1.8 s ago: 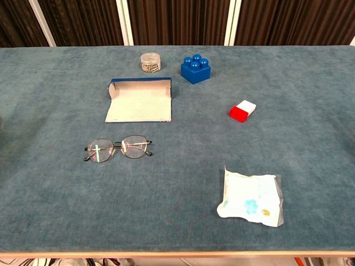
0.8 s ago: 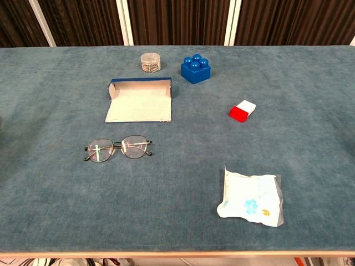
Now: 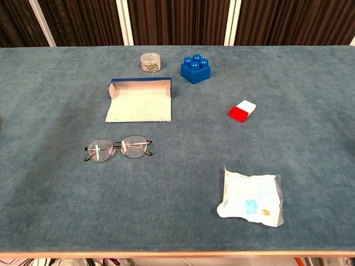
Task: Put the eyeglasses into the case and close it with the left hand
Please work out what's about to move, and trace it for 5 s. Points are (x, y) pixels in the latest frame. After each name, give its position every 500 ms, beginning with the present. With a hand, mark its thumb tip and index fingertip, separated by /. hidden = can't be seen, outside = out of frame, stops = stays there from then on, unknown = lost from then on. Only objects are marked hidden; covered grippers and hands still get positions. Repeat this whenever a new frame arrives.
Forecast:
wire-frame eyeglasses: (118, 149) (118, 149) (118, 149) (118, 149) (118, 149) (118, 149) (118, 149) (118, 149) (118, 149) (116, 148) (113, 144)
left robot hand: outside outside (93, 123)/(102, 113) (104, 137)/(109, 130) (110, 146)/(113, 140) (111, 144)/(114, 139) (113, 142)/(115, 139) (114, 143)/(115, 140) (115, 144)/(115, 141) (116, 144)/(116, 140) (114, 140)/(116, 136)

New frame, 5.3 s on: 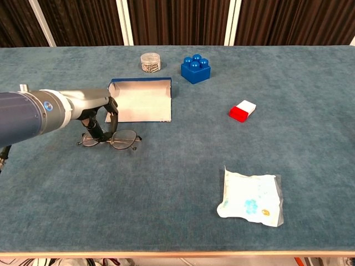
wire-frame eyeglasses: (109, 139) (115, 101) (124, 87) (135, 90) (142, 94) (139, 95) (141, 98) stops
left robot hand: (110, 135)/(113, 132) (114, 99)/(117, 95) (121, 85)/(124, 82) (132, 89)/(135, 85) (139, 93)/(142, 88) (138, 95)/(140, 90) (139, 96)/(141, 91) (141, 91)/(143, 83) (136, 86)/(140, 72) (123, 110)/(131, 81) (127, 119)/(136, 91)

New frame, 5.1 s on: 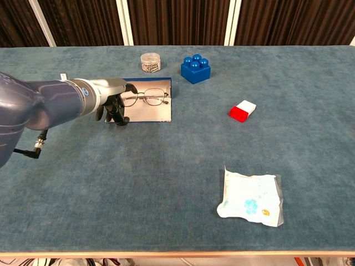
wire-frame eyeglasses: (141, 98) (141, 98) (139, 96) (139, 93) (140, 92) (140, 92) (140, 92) (141, 91) (143, 90) stops
left robot hand: (128, 120)/(136, 93) (131, 123)/(140, 95) (130, 121)/(138, 93) (134, 118)/(141, 90) (134, 116)/(141, 88) (129, 116)/(136, 88) (126, 117)/(133, 89) (129, 118)/(136, 88) (131, 117)/(139, 87) (135, 117)/(143, 88) (132, 123)/(144, 89)

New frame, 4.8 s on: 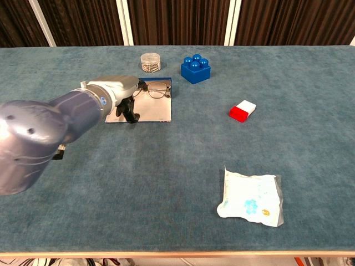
wire-frame eyeglasses: (145, 90) (145, 90) (145, 90) (145, 90) (145, 90) (146, 88) (147, 85) stops
blue eyeglass case: (140, 100) (140, 100) (140, 100) (140, 100) (140, 100) (141, 97) (142, 90) (144, 86) stops
left robot hand: (138, 117)/(146, 90) (126, 128)/(141, 87) (126, 126)/(144, 87) (131, 128)/(148, 89) (133, 125)/(149, 89) (133, 122)/(149, 89) (132, 110)/(146, 85) (134, 92)/(143, 72) (133, 97)/(140, 84) (131, 97)/(137, 87) (129, 97)/(134, 87)

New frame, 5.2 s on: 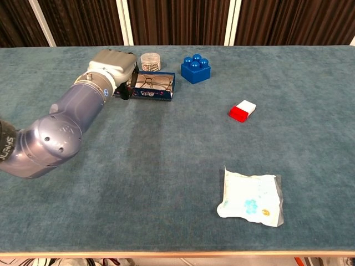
wire-frame eyeglasses: (149, 83) (140, 93) hidden hidden hidden hidden hidden hidden hidden hidden hidden
blue eyeglass case: (144, 85) (131, 93) (131, 95) (139, 92) (142, 90) (144, 89) (145, 90) (146, 91) stops
left robot hand: (128, 96)/(133, 87) (112, 99)/(117, 89) (117, 93)/(122, 83) (124, 86)/(129, 77) (128, 83)/(132, 74) (130, 82)/(135, 73) (132, 85)/(137, 76) (136, 86)/(141, 78) (138, 87)/(144, 77) (142, 87)/(150, 61) (144, 84)/(154, 44)

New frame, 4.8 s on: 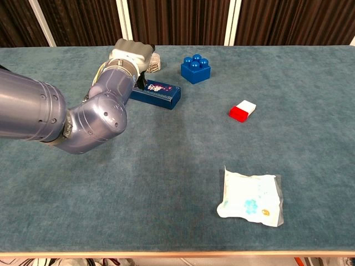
left robot hand: (144, 87)/(154, 49) (145, 79)/(154, 38) (126, 76)/(149, 45) (126, 95)/(149, 68) (136, 103)/(156, 78) (139, 103)/(157, 81) (139, 101)/(156, 82) (140, 98)/(155, 80) (141, 100)/(156, 81) (128, 90)/(148, 53) outside

